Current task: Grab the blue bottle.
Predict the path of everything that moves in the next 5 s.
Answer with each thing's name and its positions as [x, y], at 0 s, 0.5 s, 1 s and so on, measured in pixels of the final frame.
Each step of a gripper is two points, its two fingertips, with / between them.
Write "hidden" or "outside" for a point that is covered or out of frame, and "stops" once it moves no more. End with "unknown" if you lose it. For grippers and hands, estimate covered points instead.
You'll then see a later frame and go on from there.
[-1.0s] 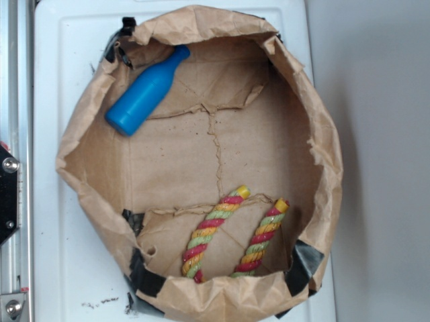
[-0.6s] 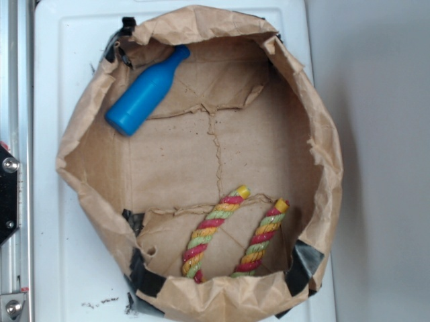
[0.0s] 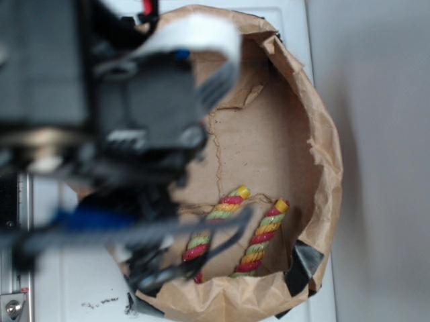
blue plastic bottle: [144, 94] [144, 94] [144, 94] [144, 94] [144, 94] [144, 94] [146, 96] [154, 101] [160, 104] [156, 114] [146, 137]
black robot gripper: [131, 248]/[94, 181] [195, 166]/[159, 101] [189, 152]/[152, 87] [184, 154]/[147, 91] [167, 156]/[130, 93] [164, 142]/[128, 80] [167, 127]/[132, 70] [174, 126]/[141, 75] [176, 127]/[148, 83] [169, 134]/[147, 95] [159, 154]/[138, 117]

